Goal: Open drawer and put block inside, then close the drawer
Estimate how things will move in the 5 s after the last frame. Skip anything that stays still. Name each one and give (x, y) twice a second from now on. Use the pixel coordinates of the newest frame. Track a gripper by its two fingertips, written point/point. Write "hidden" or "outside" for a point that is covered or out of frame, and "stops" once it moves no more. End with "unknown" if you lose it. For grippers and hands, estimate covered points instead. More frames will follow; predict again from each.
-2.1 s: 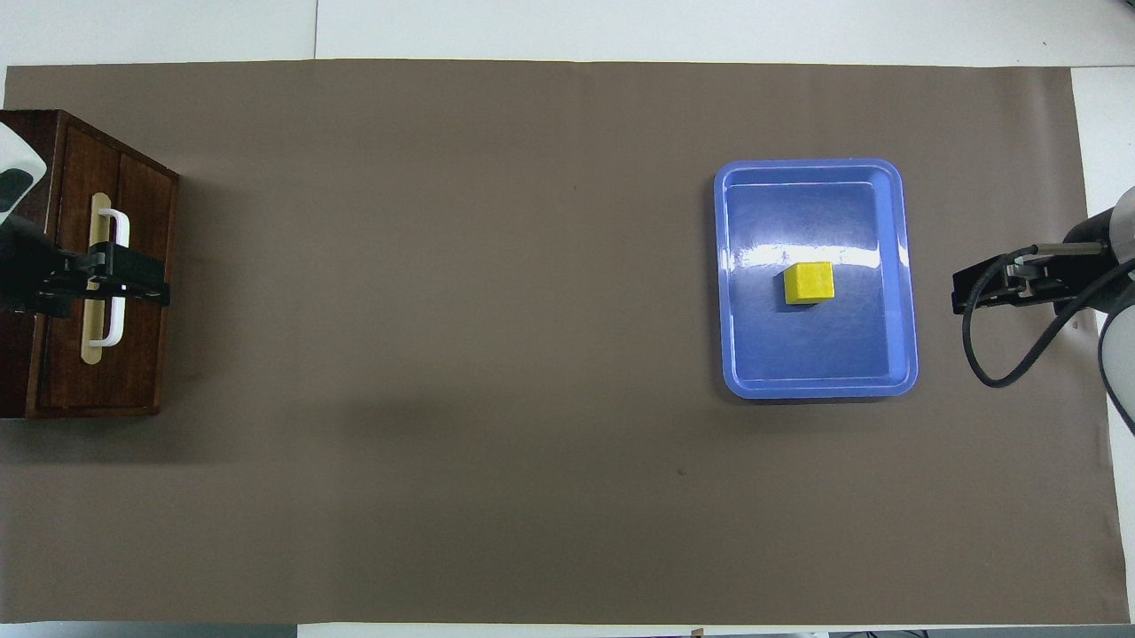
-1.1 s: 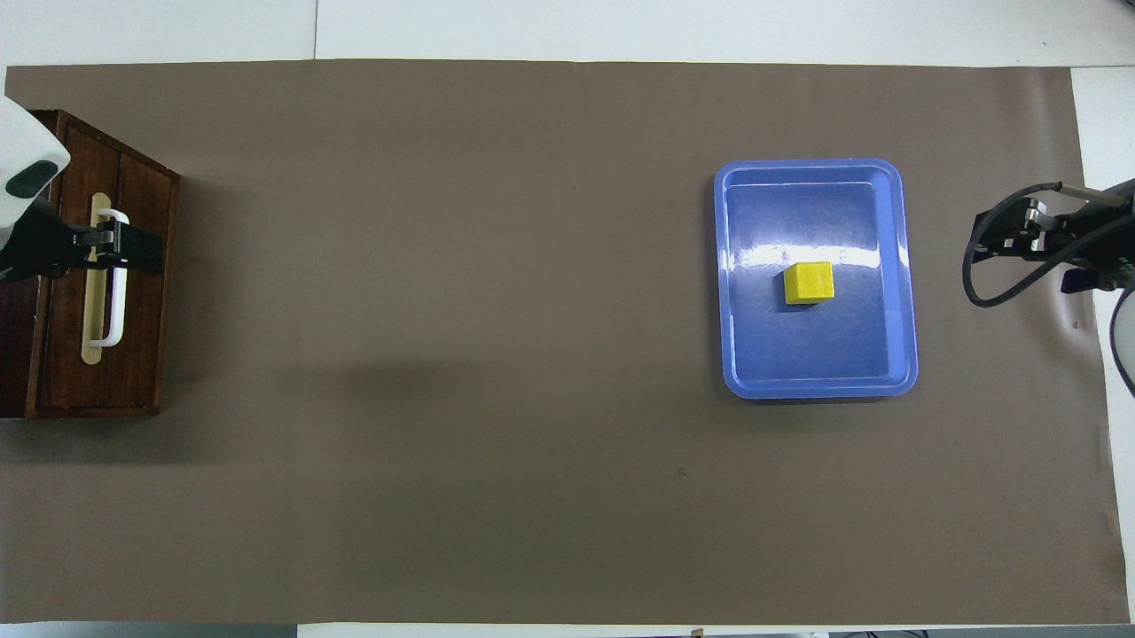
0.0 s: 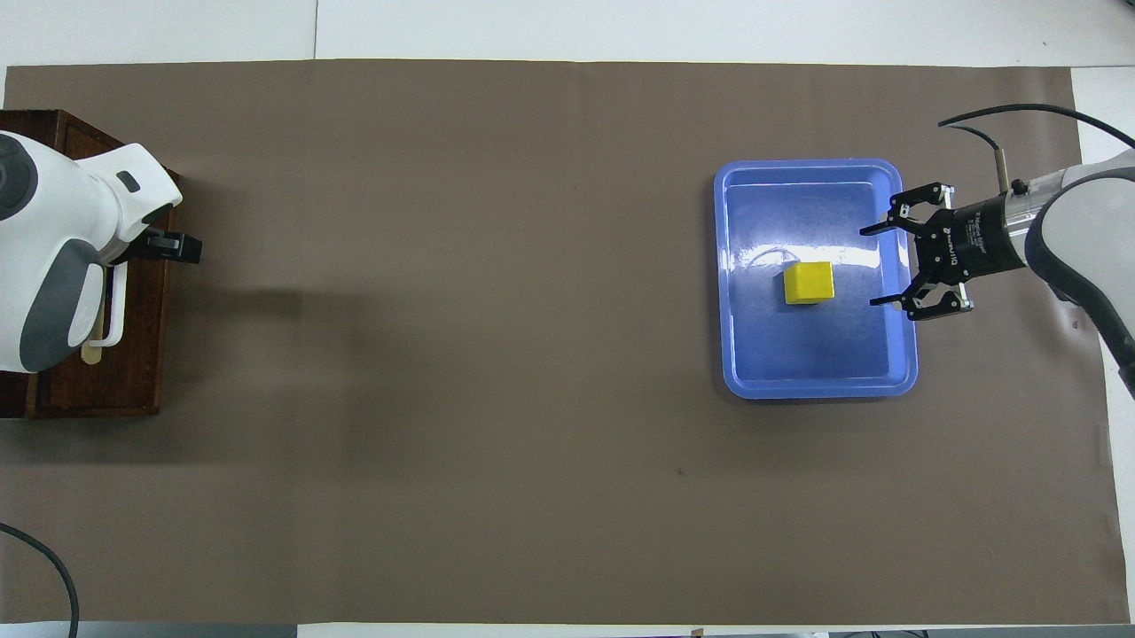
yellow block: (809, 282) (809, 282) (807, 281) (803, 280) (803, 280) (803, 280) (803, 280) (800, 285) (797, 285) (800, 265) (740, 234)
wooden drawer with white handle: (85, 273) (90, 272) (111, 270) (134, 269) stops
robot's left gripper: (181, 249)/(99, 237) (202, 261)/(125, 249) (287, 253)/(213, 246) (326, 253)/(254, 251) (329, 255)/(257, 254) (303, 225)/(223, 230) (316, 188)/(244, 235) (395, 196)/(367, 276) (396, 191)/(388, 274) (395, 193)/(391, 276) (397, 211)/(400, 291)
robot's right gripper: (873, 299)/(863, 235) (838, 290)/(831, 232) (830, 291)/(823, 234) (826, 293)/(819, 237) (829, 302)/(821, 245) (817, 313)/(809, 257) (816, 314)/(808, 259) (811, 306)/(804, 269) (808, 306)/(802, 269) (813, 295)/(806, 258) (771, 246)/(766, 205)

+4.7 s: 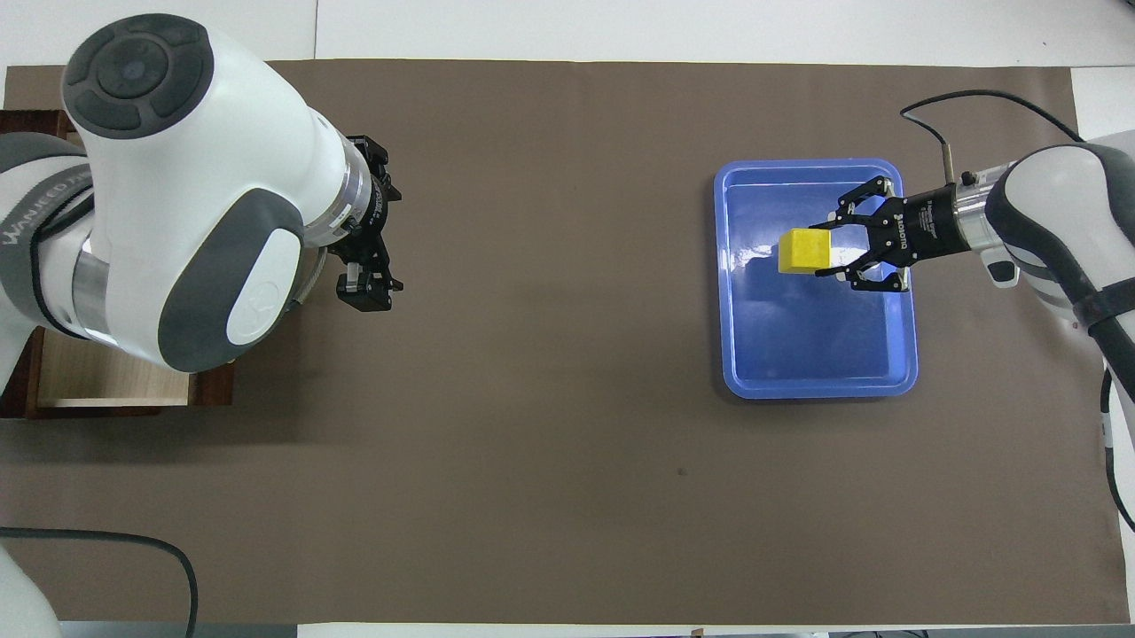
yellow block: (803, 250) (682, 224) (536, 262) (540, 266) (553, 268) (556, 269) (558, 269) (558, 269) (555, 268) (545, 264) (508, 255)
robot's left gripper: (392, 197)/(394, 279) (410, 208)/(417, 286) (482, 222)/(488, 296) (494, 207)/(501, 279) (513, 222)/(520, 292) (524, 225)/(534, 295) (531, 237)/(543, 306) (538, 247)/(546, 291) (537, 249)/(544, 289) (528, 241)/(537, 282) (501, 231)/(511, 272)
robot's right gripper: (816, 273)/(811, 234) (693, 244)/(690, 203) (552, 285)/(546, 243) (557, 288)/(549, 247) (572, 287)/(561, 246) (572, 285)/(562, 244) (571, 286)/(561, 245) (571, 288)/(562, 247) (571, 287)/(561, 246) (563, 279)/(554, 238) (574, 281)/(562, 225)

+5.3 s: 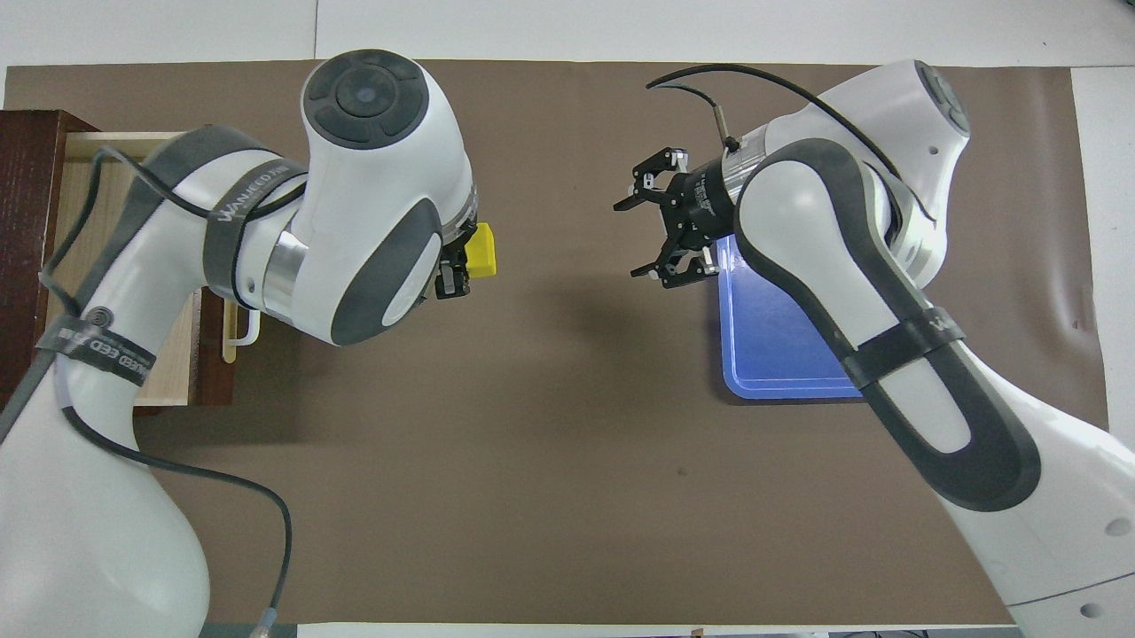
yellow block: (472, 250) (287, 221) (136, 237) (151, 288) (158, 291) (158, 291) hidden hidden (117, 291) hidden hidden
wooden drawer with white handle: (142, 269) (142, 269) (142, 269) (142, 269) (142, 269) (142, 269) (142, 269) (130, 269) (113, 268) (85, 273) (85, 273)
robot's left gripper: (456, 229)/(463, 272) (250, 189)/(253, 236) (104, 203)/(100, 250) (140, 265)/(138, 307) (131, 241)/(129, 308) (244, 220)/(238, 298) (279, 249)/(275, 320) (239, 247)/(236, 318) (176, 243)/(170, 314) (87, 245)/(80, 317) (77, 236)/(61, 309)
robot's right gripper: (635, 269)/(620, 209) (818, 280)/(763, 218) (1020, 280)/(929, 246) (1049, 281)/(951, 279) (1041, 278)/(945, 282) (1038, 297)/(943, 301) stops

